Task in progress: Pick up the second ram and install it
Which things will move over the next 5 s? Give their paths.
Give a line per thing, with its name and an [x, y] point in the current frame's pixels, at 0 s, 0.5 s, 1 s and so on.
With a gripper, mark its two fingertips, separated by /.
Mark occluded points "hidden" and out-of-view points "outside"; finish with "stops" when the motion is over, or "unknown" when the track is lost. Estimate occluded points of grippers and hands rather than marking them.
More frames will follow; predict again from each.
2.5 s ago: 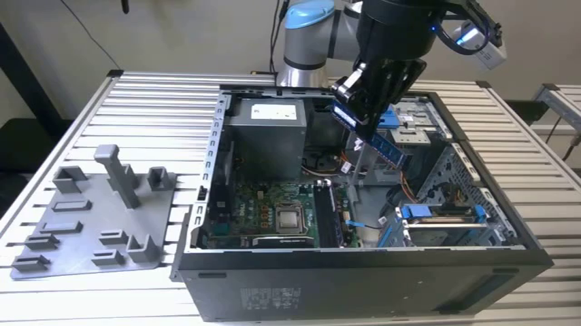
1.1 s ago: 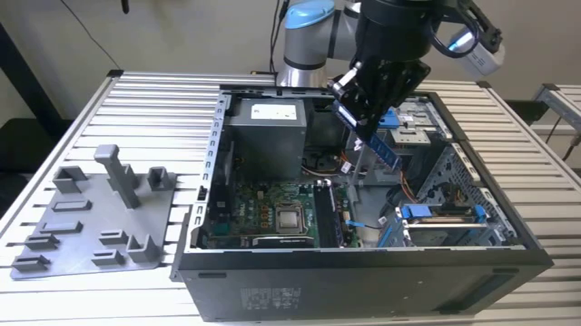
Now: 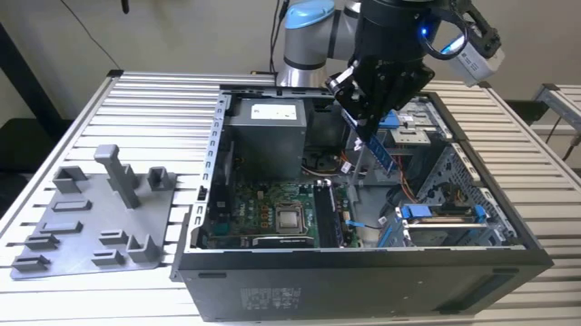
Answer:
RAM stick: [368, 139] [367, 140] [367, 141] [366, 143] [364, 144] [363, 146] [361, 147] [359, 149] [358, 149] stops
gripper: [366, 133]/[364, 134] [367, 134]/[364, 134] [367, 135]/[364, 135] [366, 136]/[362, 136] [365, 137]/[362, 137] [363, 138]/[360, 138] [360, 138]/[357, 138] [358, 139]/[356, 139] stops

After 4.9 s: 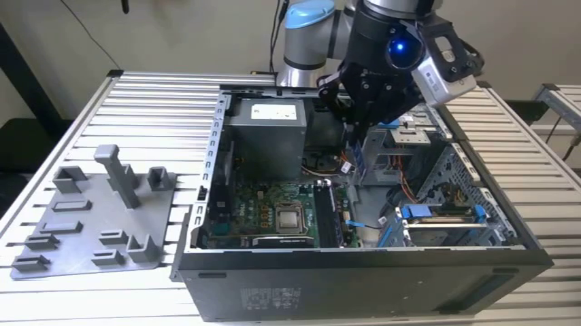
RAM stick: [356, 151] [355, 153] [354, 156] [354, 157] [353, 159] [353, 161] [352, 163] [351, 164] stops
gripper: [356, 141]/[353, 141] [355, 143]/[352, 143] [355, 145]/[352, 145] [354, 146]/[351, 146] [353, 147]/[350, 147] [352, 149]/[349, 149] [351, 151]/[348, 151] [350, 153]/[347, 153] stops

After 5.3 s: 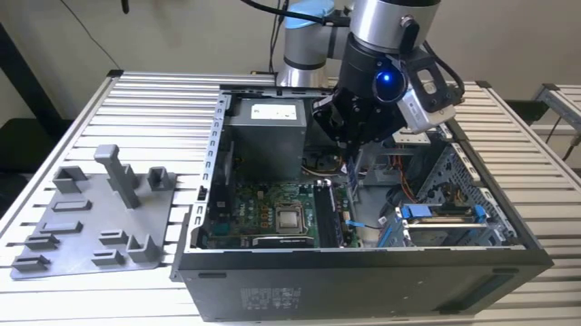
RAM stick: [350, 168] [350, 171] [349, 173] [348, 175] [348, 177] [345, 181] [339, 186] [336, 191] [334, 194] [333, 196] [332, 199]
gripper: [349, 156]/[347, 156] [349, 158]/[346, 158] [349, 160]/[346, 160] [348, 161]/[345, 161] [347, 165]/[344, 165] [345, 169]/[342, 169] [338, 173]/[336, 173] [334, 177]/[332, 177] [333, 180]/[331, 180] [333, 183]/[331, 183] [332, 186]/[330, 186]

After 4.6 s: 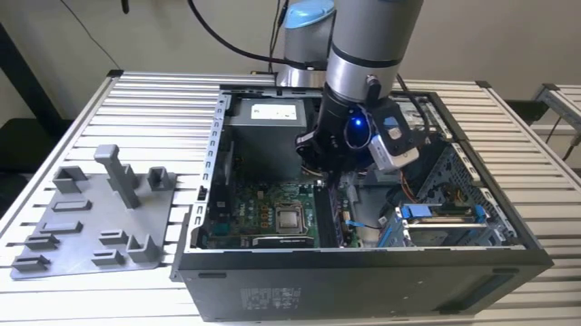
RAM stick: [333, 197] [332, 199] [331, 202] [330, 205] [328, 208] [327, 211] [326, 213] stops
gripper: [333, 183]/[330, 183] [332, 187]/[330, 187] [332, 191]/[329, 191] [331, 194]/[328, 194] [329, 197]/[327, 197] [328, 200]/[325, 200] [327, 203]/[324, 203] stops

